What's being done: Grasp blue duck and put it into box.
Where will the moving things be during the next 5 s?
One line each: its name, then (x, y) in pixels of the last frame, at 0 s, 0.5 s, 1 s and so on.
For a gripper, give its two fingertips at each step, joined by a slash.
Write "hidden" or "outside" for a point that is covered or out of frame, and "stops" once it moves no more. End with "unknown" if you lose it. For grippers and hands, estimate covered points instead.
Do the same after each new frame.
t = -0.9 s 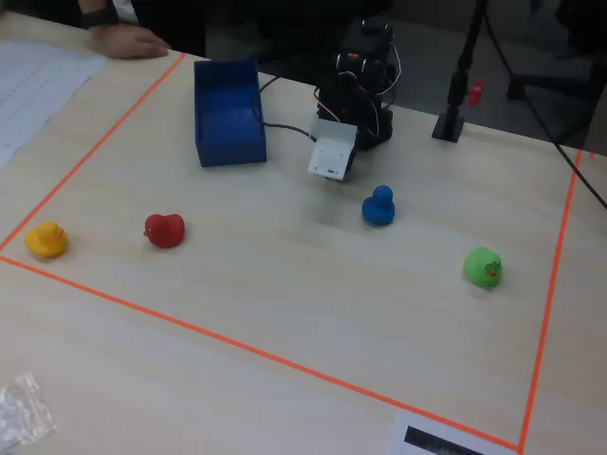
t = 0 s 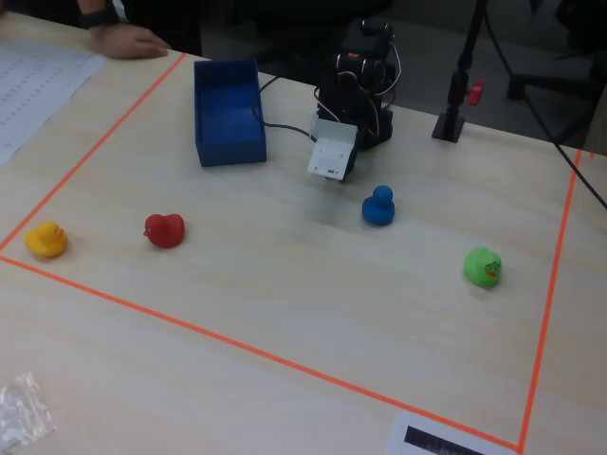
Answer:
blue rubber duck: (378, 207) (378, 207) (378, 207) (378, 207) (378, 207) (378, 207) (378, 207) (378, 207) (378, 207) (358, 202) (256, 148)
gripper: (330, 181)/(336, 182) (330, 181)/(336, 182) (330, 181)/(336, 182) (330, 181)/(336, 182) (340, 165)/(340, 165) (351, 163)/(386, 162) (364, 202)/(404, 201) (365, 206)/(404, 208) (363, 213)/(401, 215) (357, 218)/(368, 219) (231, 163)/(236, 167)

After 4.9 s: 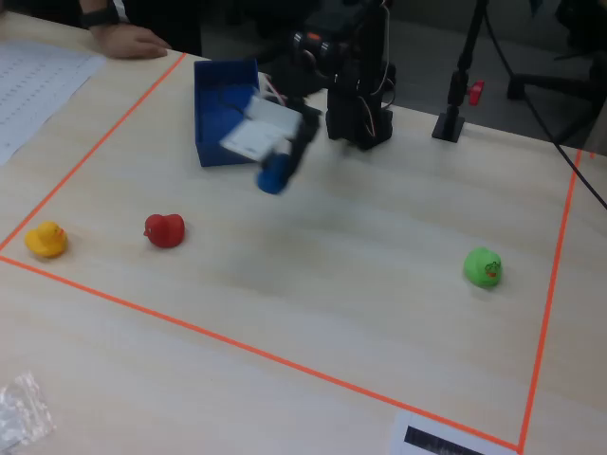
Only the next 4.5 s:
blue rubber duck: (275, 174) (181, 42) (221, 102) (229, 123) stops
gripper: (271, 189)/(278, 192) (179, 48)/(180, 53) (221, 104)/(222, 108) (222, 112)/(228, 125) (189, 96)/(191, 107) (305, 142)/(305, 142) (333, 182)/(333, 182) stops

